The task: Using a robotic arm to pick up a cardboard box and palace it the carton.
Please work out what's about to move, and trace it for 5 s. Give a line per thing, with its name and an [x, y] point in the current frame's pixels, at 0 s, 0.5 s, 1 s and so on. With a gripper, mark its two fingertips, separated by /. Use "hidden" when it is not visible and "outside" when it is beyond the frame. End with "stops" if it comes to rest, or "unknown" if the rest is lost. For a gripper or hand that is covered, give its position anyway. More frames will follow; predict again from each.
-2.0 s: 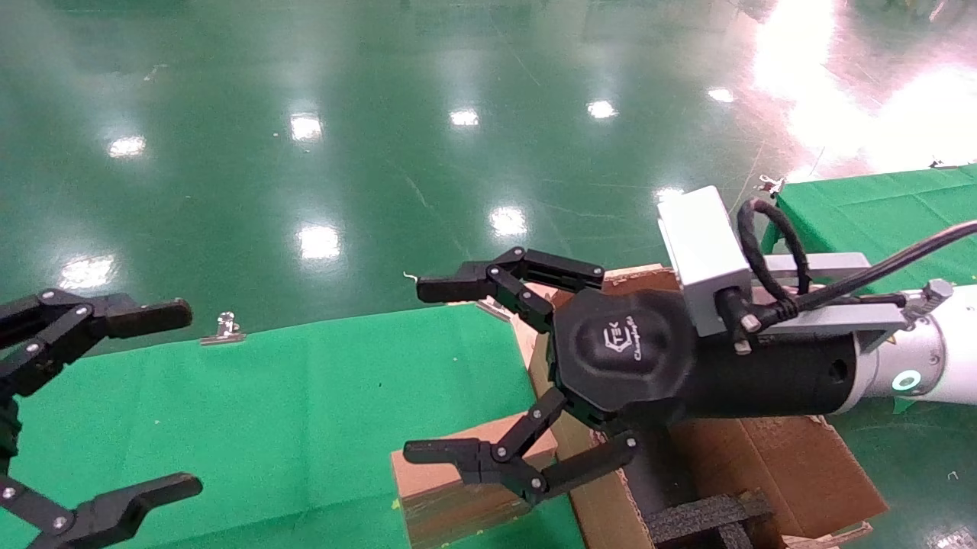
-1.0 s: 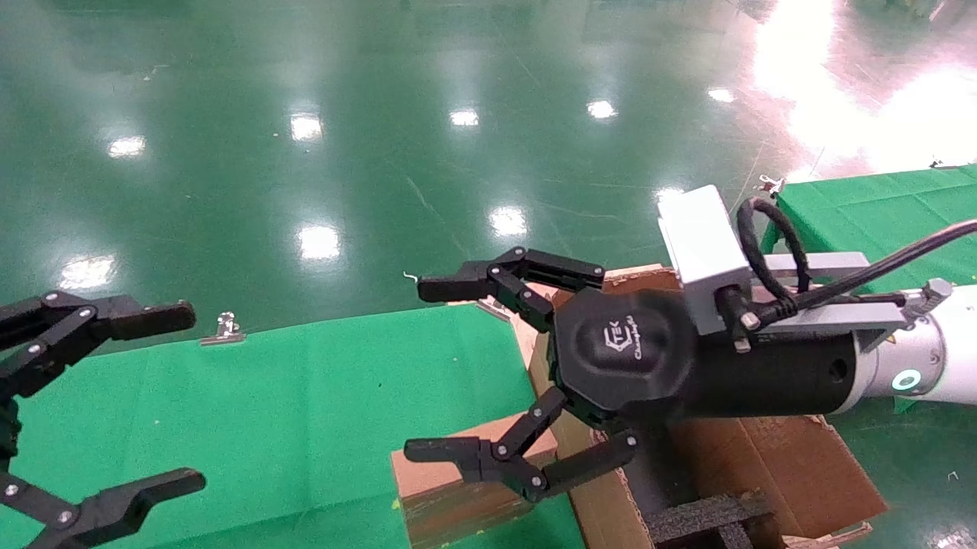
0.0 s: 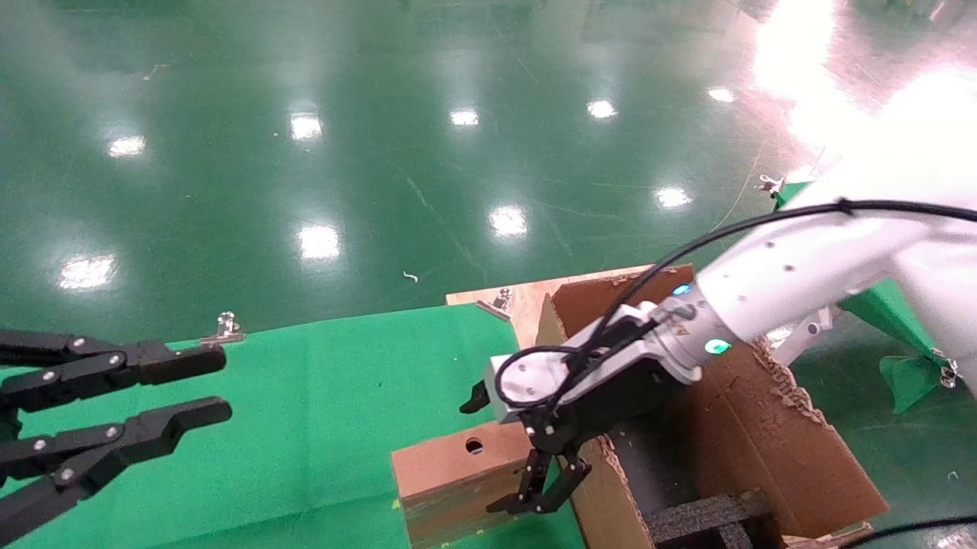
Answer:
small brown cardboard box: [473, 479] [473, 479] [473, 479] [473, 480] [474, 484] [458, 358] [501, 260] [652, 272] [734, 314] [734, 333] [738, 363]
robot's left gripper: [149, 423]/[144, 367] [152, 400]/[150, 386] [151, 400]/[150, 385] [148, 423]/[143, 366] [133, 460]/[124, 342] [119, 481]/[109, 331] stops
robot's right gripper: [491, 496]/[468, 418] [511, 486]/[478, 420] [516, 483]/[481, 422] [509, 481]/[481, 430] [497, 465]/[483, 439] [481, 353]/[473, 333] [514, 237]/[509, 216] [686, 243]/[684, 223] [765, 302]/[764, 284] [754, 308]/[758, 294] [753, 342]/[764, 335]

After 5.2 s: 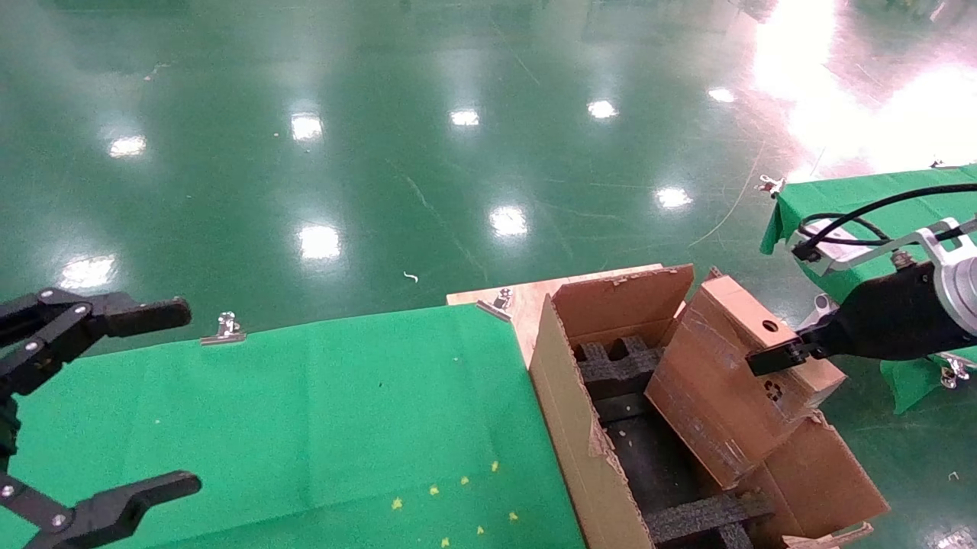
small brown cardboard box: [742, 380] [753, 363] [753, 376] [742, 396] [729, 414] [718, 433] [716, 438] [700, 440] [691, 444] stops
robot's right gripper: [753, 349]/[765, 344] [768, 339]/[781, 335] [766, 353]/[780, 349] [746, 374]/[758, 370] [725, 401]/[737, 398] [715, 433]/[726, 430] [713, 439]/[725, 436] [709, 417]/[731, 413] [665, 329]/[704, 322] [583, 247]/[628, 243] [539, 264]/[583, 254]

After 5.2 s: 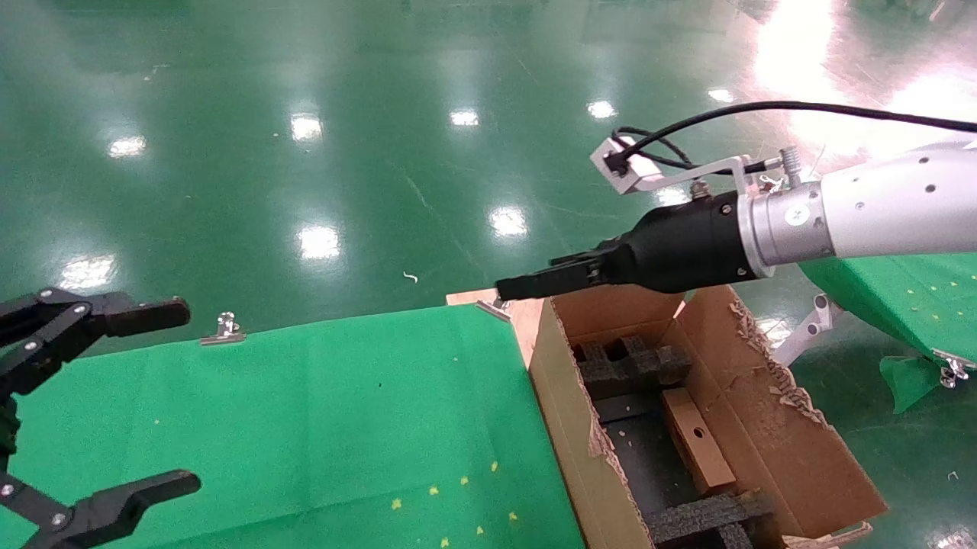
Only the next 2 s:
robot's right gripper: [510, 281]/[551, 265] [451, 321]/[484, 284] [418, 361]/[440, 292] [422, 409]/[430, 294] [431, 427]/[435, 296]

